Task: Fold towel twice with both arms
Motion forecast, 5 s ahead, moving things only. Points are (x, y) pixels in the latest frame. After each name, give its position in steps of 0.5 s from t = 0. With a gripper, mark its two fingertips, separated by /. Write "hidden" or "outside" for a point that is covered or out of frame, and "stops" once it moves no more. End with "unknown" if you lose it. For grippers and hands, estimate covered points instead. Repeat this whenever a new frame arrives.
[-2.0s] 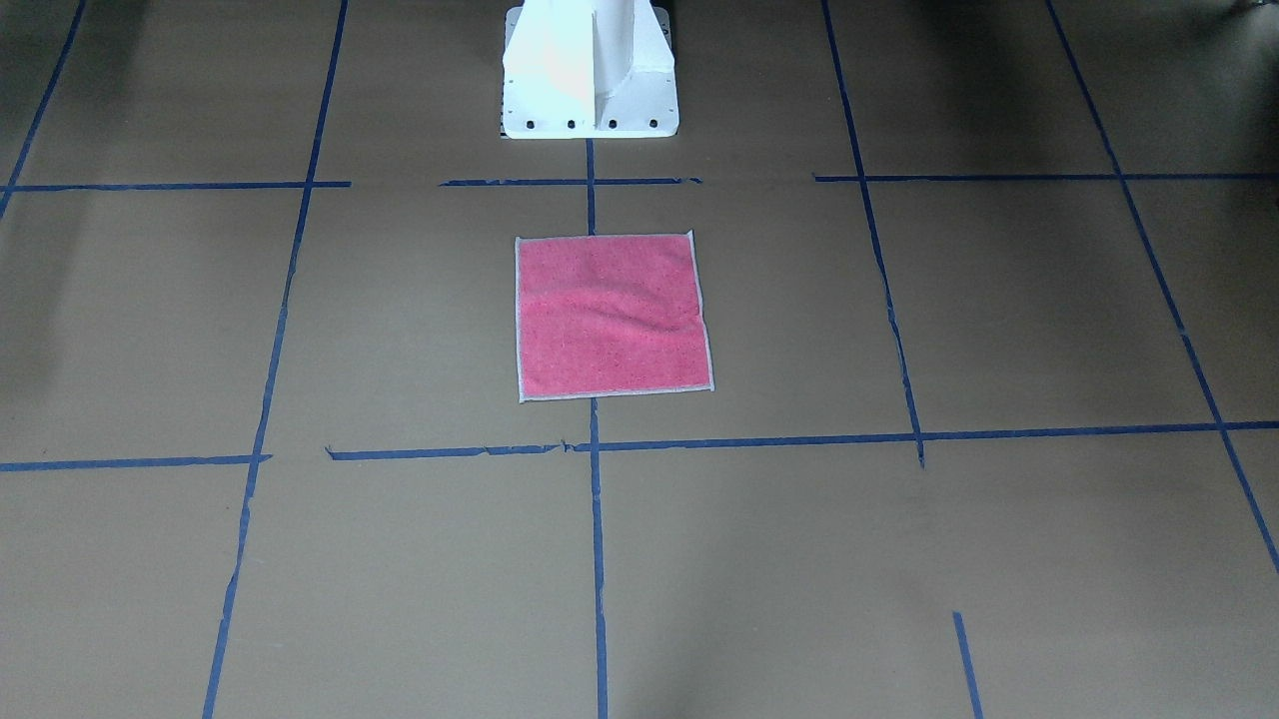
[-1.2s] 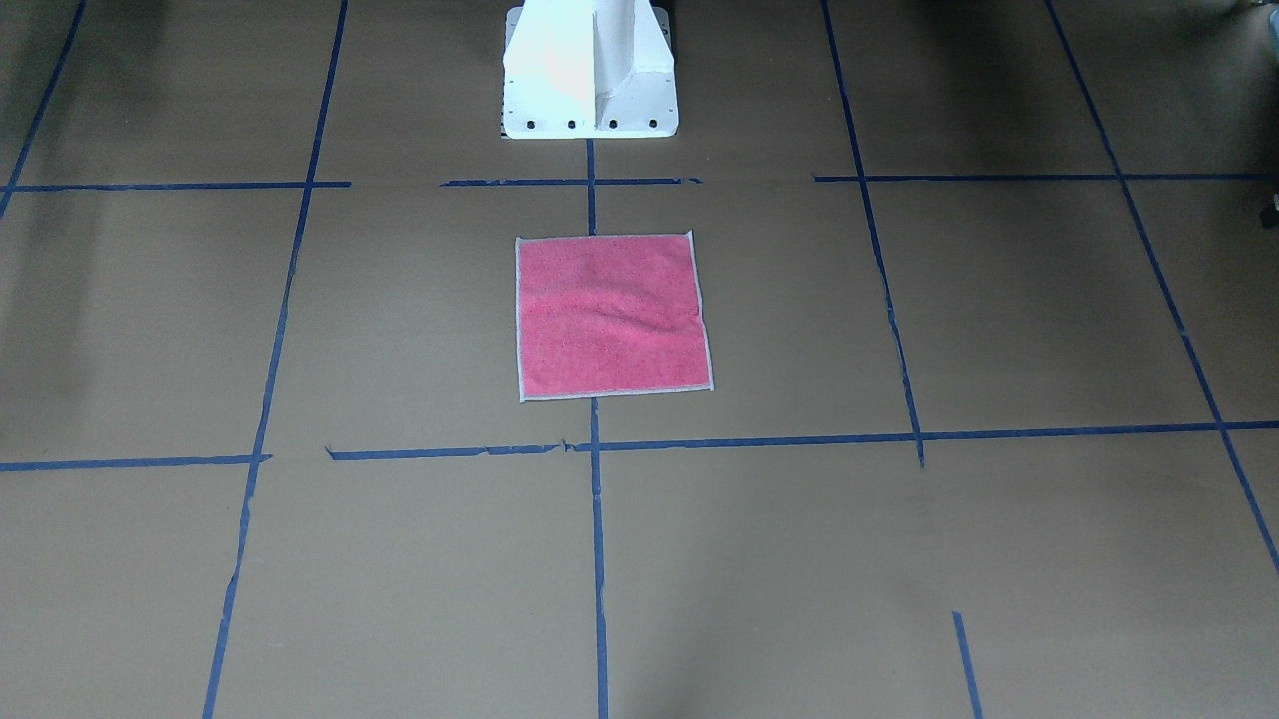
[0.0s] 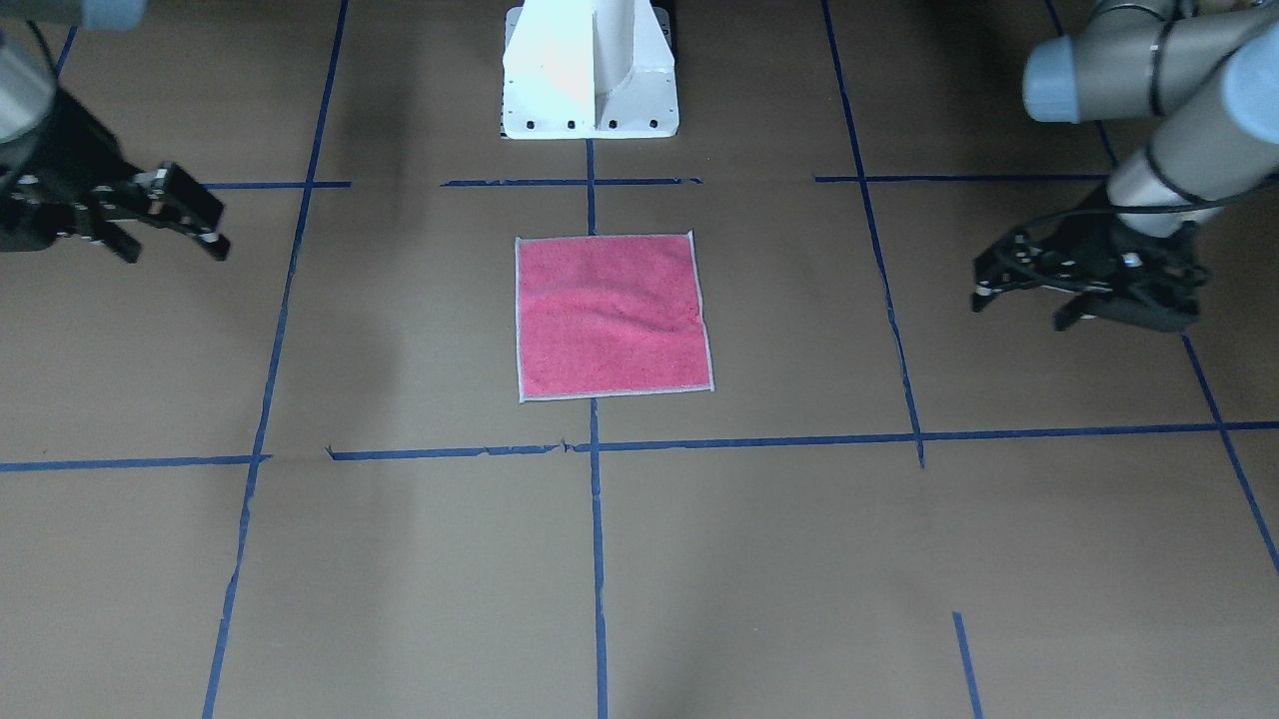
robot's left gripper: (1066, 326)/(987, 308) (871, 296)/(799, 291) (758, 257)/(693, 262) (705, 229)/(654, 239) (695, 231)/(655, 239) (699, 239)/(661, 248) (701, 243)/(665, 252) (692, 246)/(672, 251) (680, 245)/(679, 245) stops
robot's right gripper: (219, 253)/(136, 256) (413, 239)/(341, 230) (480, 220)/(424, 207) (505, 215)/(451, 201) (507, 215)/(453, 201) (507, 214)/(454, 201) (508, 214)/(454, 200) (508, 214)/(454, 200) (507, 217)/(452, 203) (513, 240)/(472, 225) (527, 249)/(495, 236)

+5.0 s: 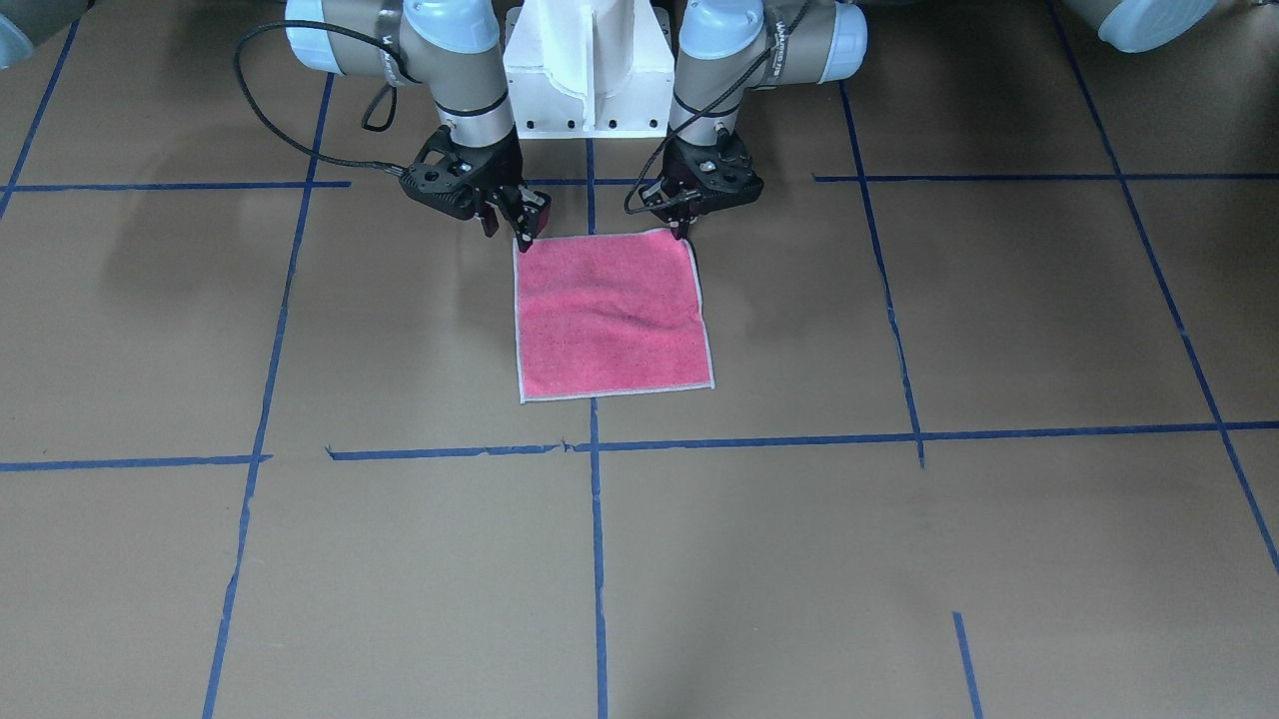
pink and grey towel: (611, 316) (611, 316) (611, 316) (611, 316) (611, 316) (611, 316) (611, 314) (610, 304) (604, 274) (604, 292) (605, 306)
robot's left gripper: (678, 242)/(677, 242) (677, 241)/(676, 241) (677, 241)/(676, 241) (677, 241)/(676, 241) (677, 241)/(677, 241) (678, 241)/(677, 241) (678, 241)/(678, 241) (671, 228)/(671, 228) (668, 196)/(668, 196) (663, 243)/(663, 243) (683, 311)/(682, 311)
robot's right gripper: (527, 249)/(495, 236) (528, 252)/(498, 239) (527, 255)/(500, 243) (532, 252)/(507, 241) (536, 250)/(511, 239) (532, 252)/(510, 243) (523, 247)/(522, 247) (529, 222)/(528, 222) (519, 195)/(519, 195) (507, 241)/(506, 241) (523, 304)/(523, 304)

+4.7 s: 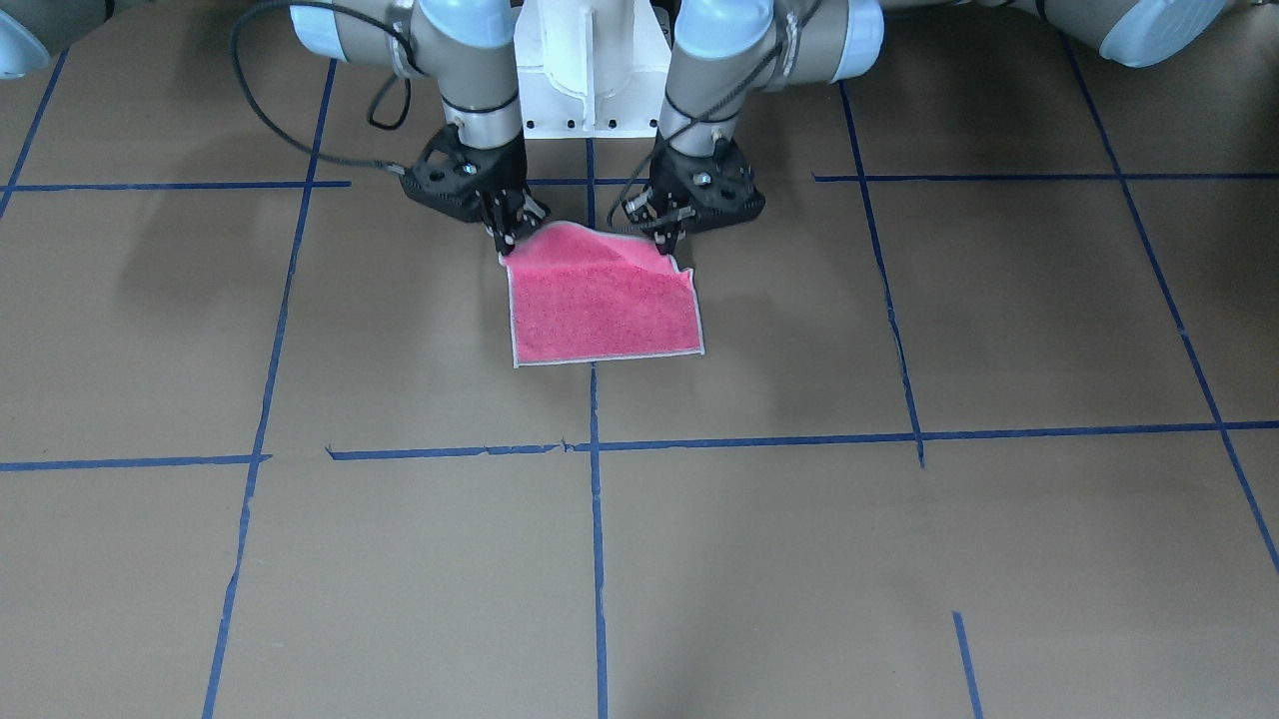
pink and grey towel: (604, 298) (606, 310) (608, 323) (610, 332) (610, 334) (610, 334) (610, 334) (605, 335) (598, 337) (567, 347) (536, 357)
robot's left gripper: (666, 269)/(666, 269) (687, 322)/(687, 322) (696, 334)/(695, 334) (741, 354)/(692, 367) (735, 324)/(669, 335) (718, 299)/(660, 306) (706, 300)/(666, 307) (686, 304)/(685, 305) (648, 295)/(646, 295) (548, 306)/(546, 306) (499, 330)/(493, 331)
robot's right gripper: (511, 265)/(511, 265) (525, 314)/(524, 314) (520, 330)/(516, 328) (525, 372)/(482, 351) (508, 379)/(440, 353) (426, 369)/(351, 354) (412, 363)/(336, 351) (411, 363)/(335, 350) (400, 358)/(324, 346) (349, 357)/(270, 351) (305, 362)/(225, 358)

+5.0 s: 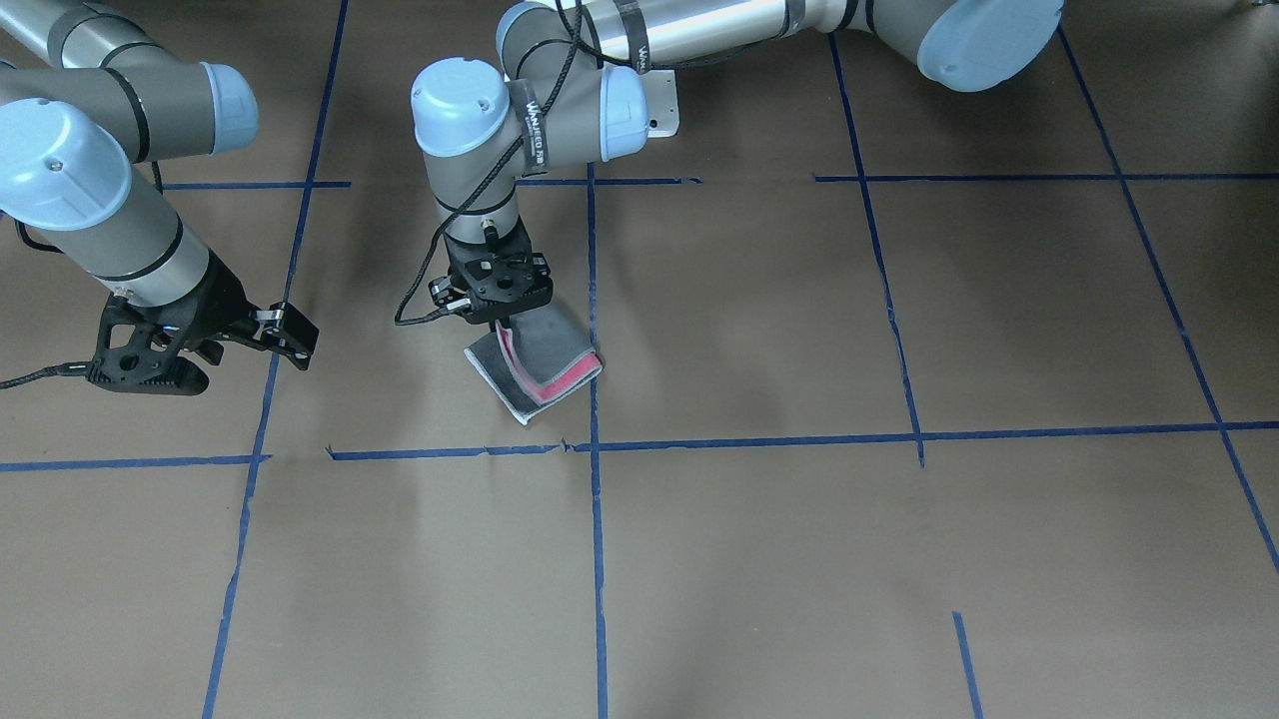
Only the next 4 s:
robot's left gripper: (499, 330)/(493, 331) (520, 324)/(456, 339) (623, 353)/(548, 358) (891, 376)/(809, 361) (1210, 363)/(1120, 337) outside outside stops
robot's right gripper: (305, 362)/(225, 358) (294, 364)/(212, 362) (182, 372)/(92, 381) outside outside outside stops

